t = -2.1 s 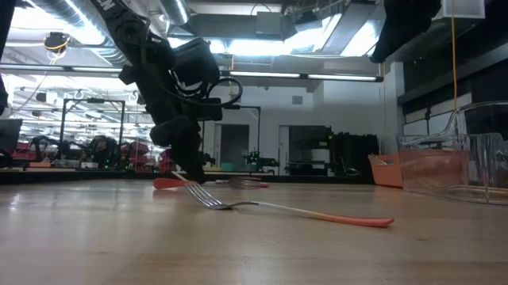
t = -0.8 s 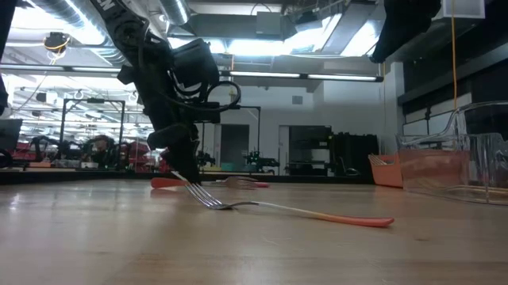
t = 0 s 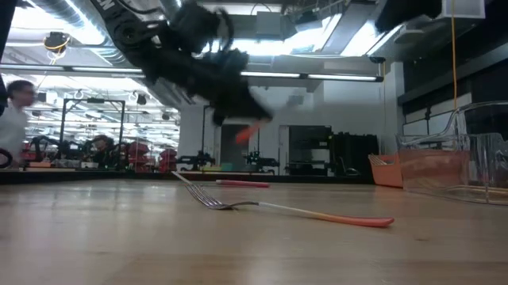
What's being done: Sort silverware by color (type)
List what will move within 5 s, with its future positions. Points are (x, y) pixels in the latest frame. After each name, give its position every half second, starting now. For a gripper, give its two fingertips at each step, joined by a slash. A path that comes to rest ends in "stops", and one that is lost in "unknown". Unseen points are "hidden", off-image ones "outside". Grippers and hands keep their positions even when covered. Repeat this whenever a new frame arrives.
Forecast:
orange-handled fork: (264, 121) (274, 2) hidden hidden (289, 2) (291, 6) (291, 5) (291, 5) (294, 5) (301, 5) (343, 46)
robot's left gripper: (269, 121)/(269, 121) outside outside outside outside outside outside outside outside outside (296, 61)/(298, 59)
robot's right gripper: (377, 29)/(379, 34) outside outside outside outside outside outside outside outside outside (332, 47)/(332, 47)

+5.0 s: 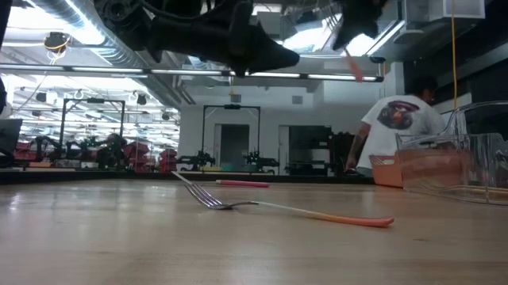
orange-handled fork: (343, 46) (377, 78) (393, 112) (405, 140) (404, 155) (405, 161) (405, 162) (405, 165) (405, 165) hidden hidden
robot's left gripper: (296, 61)/(298, 59) (295, 67)/(297, 65) (295, 67)/(297, 65) (295, 67)/(297, 65) (295, 67)/(297, 65) (295, 67)/(297, 65) (295, 67)/(297, 65) (295, 67)/(297, 65) (295, 67)/(297, 65) (295, 68)/(297, 65) (292, 77)/(294, 75)
robot's right gripper: (332, 47)/(332, 47) (367, 81)/(367, 81) (384, 114)/(384, 114) (403, 139)/(403, 139) (402, 163)/(402, 163) (404, 172)/(404, 172) (404, 172)/(405, 171) (402, 172)/(406, 171) (402, 172)/(406, 171) (402, 159)/(405, 159) (393, 128)/(396, 128)

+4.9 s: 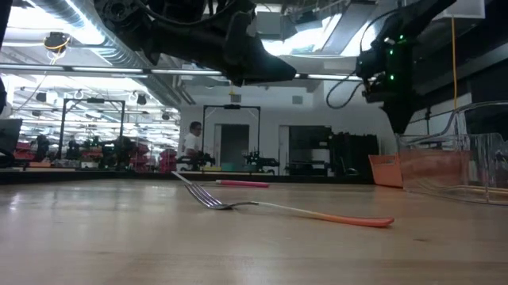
robot's left gripper: (292, 77)/(294, 75) (292, 75)/(294, 73) (262, 42)/(262, 39) (208, 10)/(207, 6) (196, 25)/(196, 21) (189, 49)/(189, 46) (178, 79)/(179, 75) (179, 83)/(179, 79) stops
robot's right gripper: (394, 133)/(398, 133) (384, 114)/(388, 115) (317, 80)/(319, 82) (273, 48)/(275, 51) (235, 74)/(237, 76) (219, 125)/(224, 127) (217, 152)/(223, 153) (220, 162)/(225, 162) (234, 175)/(238, 174) (252, 184)/(256, 182) (254, 184)/(255, 184)

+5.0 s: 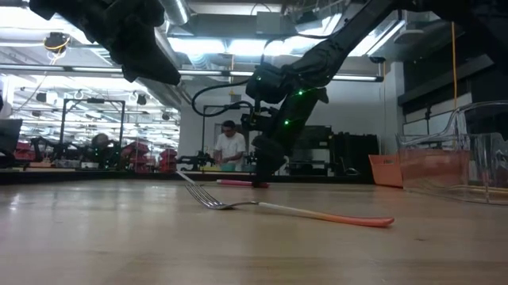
pink-handled fork: (227, 182) (240, 184) (250, 187) (259, 191) (268, 194) (268, 194) (268, 194) (268, 194) (268, 194) (267, 194) (272, 187)
robot's right gripper: (254, 184)/(255, 184) (276, 198)/(276, 197) (303, 201)/(303, 200) (331, 208)/(329, 207) (330, 210)/(326, 205) (302, 177)/(299, 174) (252, 172)/(251, 170) (253, 184)/(253, 182) (259, 200)/(258, 196) (258, 198)/(258, 198) (264, 188)/(264, 188)

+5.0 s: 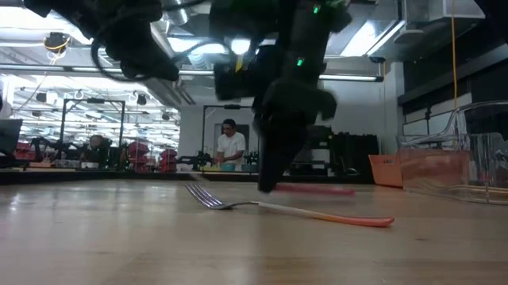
pink-handled fork: (272, 187) (317, 104) (437, 12) hidden hidden hidden hidden hidden hidden hidden hidden
robot's right gripper: (264, 188)/(264, 188) (307, 109)/(307, 110) (425, 25)/(425, 26) outside outside outside outside outside outside outside outside

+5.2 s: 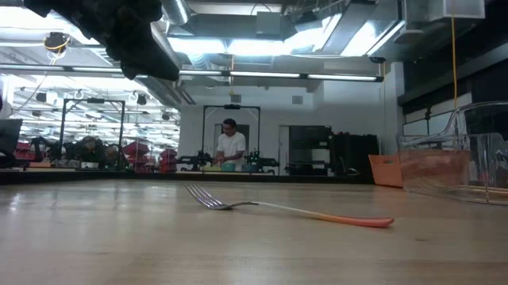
robot's right gripper: outside outside outside outside/(485, 5) outside/(299, 15) (239, 90)/(252, 98) (237, 148)/(250, 150) (226, 191)/(240, 193) (235, 202)/(249, 202) (241, 206)/(251, 206) (243, 206)/(248, 206)

